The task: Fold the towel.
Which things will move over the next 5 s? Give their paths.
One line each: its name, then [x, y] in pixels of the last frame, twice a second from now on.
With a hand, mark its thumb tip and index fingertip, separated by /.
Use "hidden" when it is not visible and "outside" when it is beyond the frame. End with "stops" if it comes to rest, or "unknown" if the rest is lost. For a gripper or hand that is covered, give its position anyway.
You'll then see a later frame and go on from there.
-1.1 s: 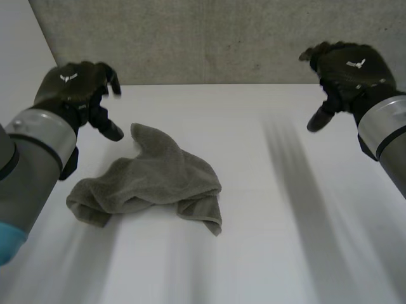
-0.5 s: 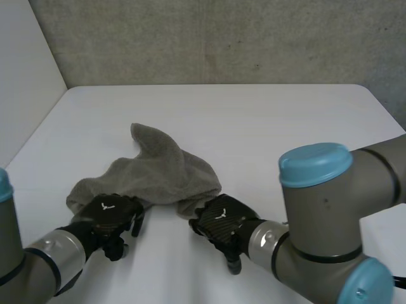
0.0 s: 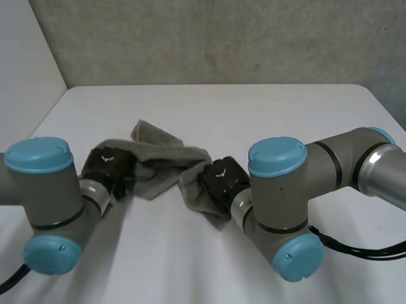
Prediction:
grey towel: [159, 171] [165, 168] [167, 167] [173, 143] [184, 104] [190, 87] [190, 102] [189, 151] [189, 159] stops
left hand: [119, 196]/[132, 177] [139, 193]/[148, 170] [147, 199]/[158, 173] [96, 151]/[103, 129] [9, 71]/[11, 54] outside [107, 156]/[110, 143] [102, 172]/[105, 144] [103, 201]/[114, 163] [111, 232]/[135, 193] [113, 238]/[130, 194]
right hand: [223, 210]/[203, 185] [225, 216]/[203, 184] [220, 214]/[205, 190] [278, 158]/[265, 140] [378, 70]/[363, 52] outside [276, 168]/[259, 149] [289, 185]/[273, 164] [296, 199]/[282, 177] [294, 205]/[280, 183] [293, 207]/[278, 185]

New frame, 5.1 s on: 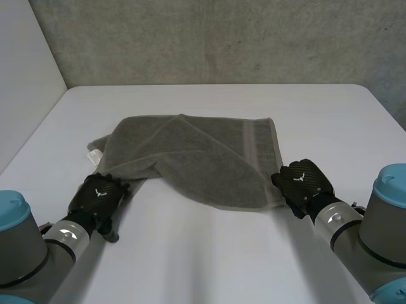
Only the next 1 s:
left hand: [114, 238]/[128, 193] [101, 225]/[119, 183] [91, 215]/[112, 175]

